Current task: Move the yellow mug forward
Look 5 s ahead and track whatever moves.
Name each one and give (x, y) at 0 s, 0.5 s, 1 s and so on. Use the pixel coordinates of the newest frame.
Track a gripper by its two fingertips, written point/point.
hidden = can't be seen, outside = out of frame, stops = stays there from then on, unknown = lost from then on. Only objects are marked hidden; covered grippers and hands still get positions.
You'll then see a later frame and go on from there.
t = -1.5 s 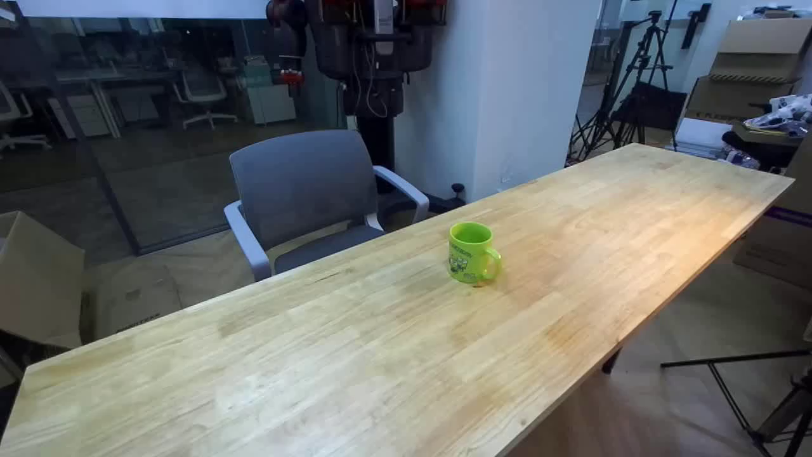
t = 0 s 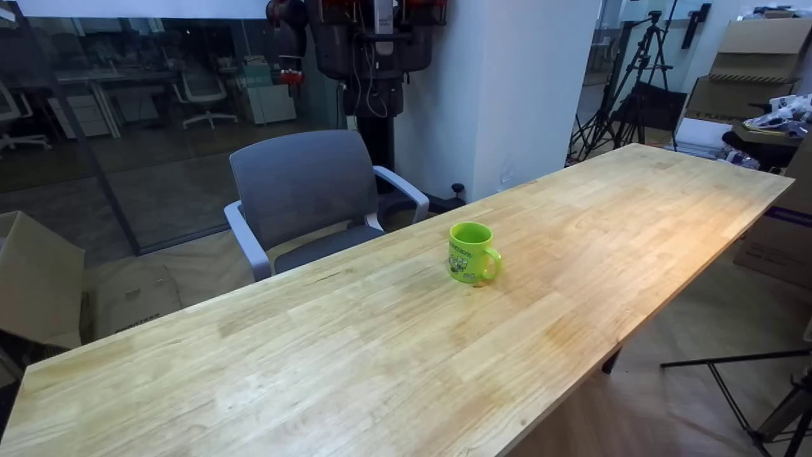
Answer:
gripper: outside (710, 33)/(670, 58) (685, 41)/(666, 65) (647, 83)/(654, 107) (620, 95)/(617, 116) (557, 153)/(539, 164) (526, 188)/(505, 201) (523, 201)/(505, 217) (514, 215)/(497, 233) (504, 211)/(488, 229) (493, 215)/(477, 233)

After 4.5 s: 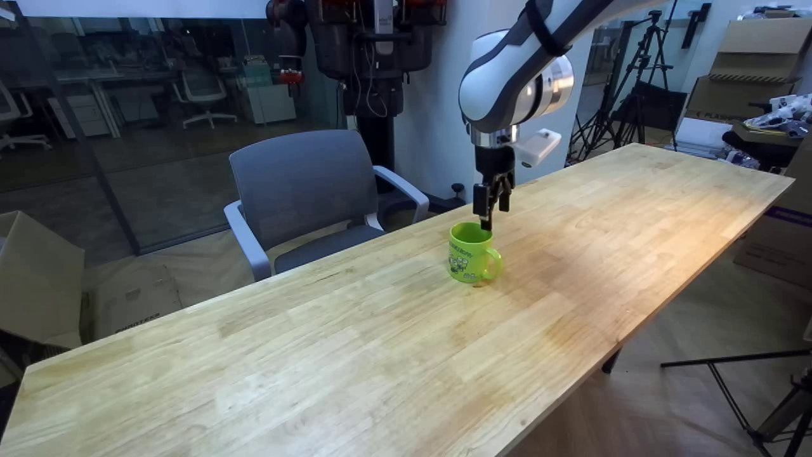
yellow-green mug: (472, 253) (472, 253) (472, 253) (462, 257) (462, 258) (464, 263) (476, 289) (490, 318) (506, 336) (509, 329) (507, 329)
gripper: (504, 211)/(487, 229) (492, 216)/(476, 233) (481, 227)/(471, 238) (471, 239)/(469, 241) (470, 241)/(469, 243) (476, 246)/(474, 248) (490, 268)/(487, 271) (508, 298)/(504, 300) (528, 314)/(524, 316) (534, 308)/(529, 310) (541, 283)/(519, 291)

